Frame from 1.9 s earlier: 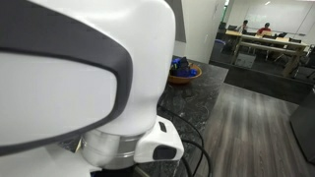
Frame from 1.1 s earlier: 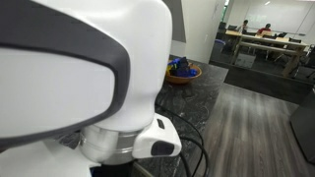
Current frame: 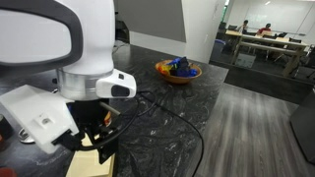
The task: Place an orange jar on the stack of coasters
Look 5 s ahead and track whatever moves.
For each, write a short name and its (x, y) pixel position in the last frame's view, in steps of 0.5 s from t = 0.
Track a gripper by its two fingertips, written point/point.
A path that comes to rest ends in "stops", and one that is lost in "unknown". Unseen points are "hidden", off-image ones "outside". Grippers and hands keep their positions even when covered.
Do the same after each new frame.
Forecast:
gripper: (103, 160)/(81, 141) (103, 159)/(81, 140) (110, 130)/(90, 116) (114, 122)/(96, 108) (115, 119)/(97, 106) (108, 107)/(90, 96) (97, 97)/(79, 87) (101, 96)/(82, 89) (109, 90)/(90, 88) (111, 99)/(92, 98) (111, 104)/(92, 102)

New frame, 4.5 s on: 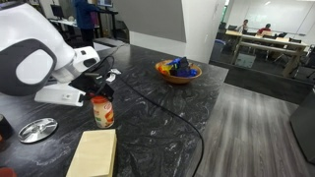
creamer jar with orange lid: (102, 107) (103, 107) (103, 106) (104, 102) (104, 90) (115, 82) (128, 81) (119, 96) (110, 110) (102, 122) (95, 129)
gripper: (111, 100)/(92, 99) (111, 104)/(92, 102) (111, 103)/(96, 101) (111, 102)/(96, 99) (113, 88)/(98, 85) (123, 77)/(107, 75) (138, 75)/(119, 73) (130, 91)/(110, 86) (121, 111)/(102, 106) (112, 120)/(92, 113) (106, 125)/(87, 119)

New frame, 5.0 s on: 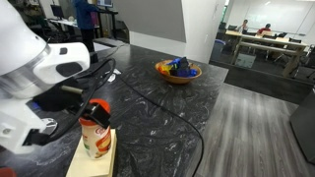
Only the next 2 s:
gripper: (106, 125)/(87, 119) (104, 124)/(85, 118) (106, 122)/(83, 114) (106, 114)/(84, 104) (107, 92)/(84, 83)

